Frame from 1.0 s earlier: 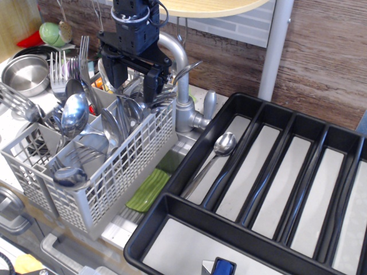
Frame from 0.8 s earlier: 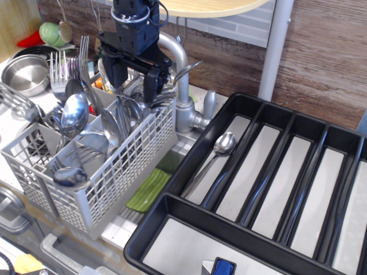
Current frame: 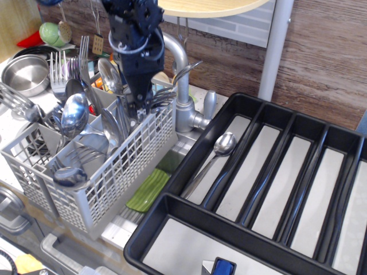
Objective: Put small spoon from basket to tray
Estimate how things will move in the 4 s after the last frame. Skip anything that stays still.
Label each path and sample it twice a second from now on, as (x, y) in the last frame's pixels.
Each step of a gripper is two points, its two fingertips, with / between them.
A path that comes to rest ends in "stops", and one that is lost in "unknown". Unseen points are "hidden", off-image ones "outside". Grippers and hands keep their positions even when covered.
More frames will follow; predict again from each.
small metal spoon: (123, 144) (123, 144) (122, 144) (121, 137) (130, 84) (197, 58) (221, 105) (200, 122) (197, 146)
black robot gripper: (132, 104)/(141, 111) (132, 116)/(143, 116) (132, 119)/(137, 117) (131, 107)/(136, 105) (144, 45)/(150, 44) (213, 13)/(219, 12) (231, 61)/(236, 61) (203, 82)/(209, 82) (200, 109)/(205, 109)

